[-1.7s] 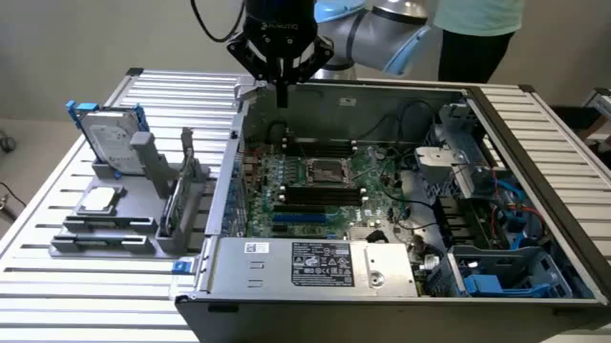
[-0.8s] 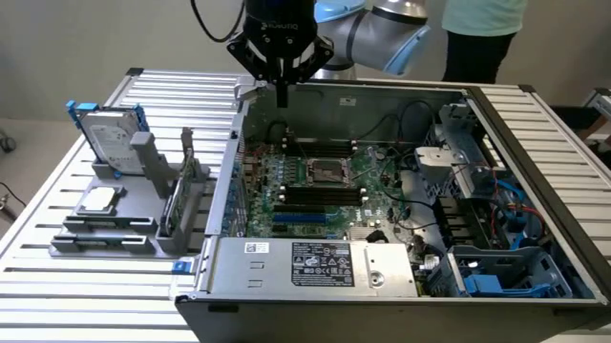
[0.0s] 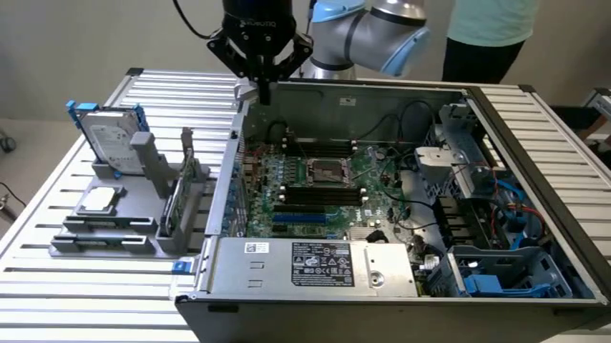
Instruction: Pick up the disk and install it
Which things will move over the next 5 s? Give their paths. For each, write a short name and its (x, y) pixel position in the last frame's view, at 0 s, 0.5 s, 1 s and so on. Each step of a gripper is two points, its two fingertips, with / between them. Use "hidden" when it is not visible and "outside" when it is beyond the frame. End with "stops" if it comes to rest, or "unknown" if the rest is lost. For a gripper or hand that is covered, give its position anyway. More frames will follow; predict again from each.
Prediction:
gripper: (270, 107)/(270, 107) (254, 104)/(254, 104) (239, 101)/(239, 101) (224, 98)/(224, 98) (209, 96)/(209, 96) (194, 94)/(194, 94) (180, 92)/(180, 92) (166, 91)/(166, 91) (153, 89)/(152, 89) (139, 88)/(139, 88) (125, 88)/(125, 88)

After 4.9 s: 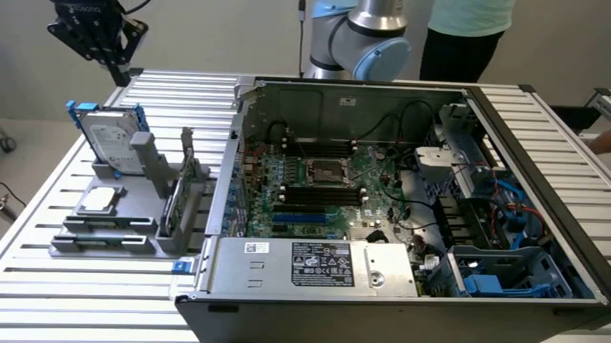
gripper: (128, 88)/(128, 88) (114, 88)/(113, 88) (99, 89)/(99, 89) (84, 90)/(84, 90) (77, 90)/(77, 90) stops

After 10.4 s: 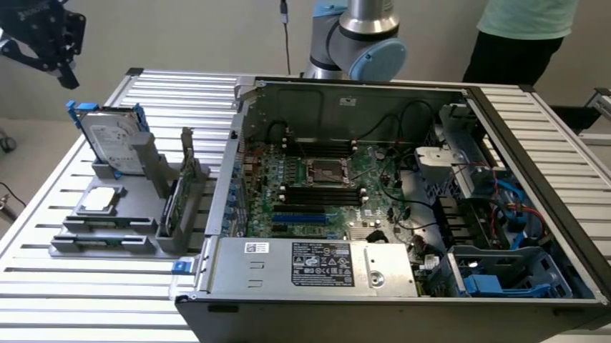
gripper: (74, 90)/(74, 91) (74, 91)/(74, 91) (74, 92)/(74, 92) (75, 93)/(75, 93) (75, 93)/(75, 93) (77, 92)/(77, 93) (79, 91)/(78, 93) (84, 87)/(75, 98) (88, 87)/(75, 104) (90, 92)/(77, 109) (92, 97)/(80, 114)

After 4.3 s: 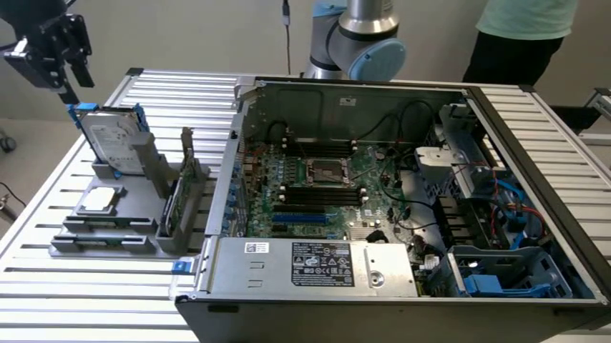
gripper: (89, 90)/(76, 107) (91, 95)/(79, 112) (94, 100)/(81, 117) (96, 105)/(84, 122) (98, 110)/(87, 126) (101, 114)/(90, 130) (104, 117)/(93, 133) (106, 120)/(95, 137) stops

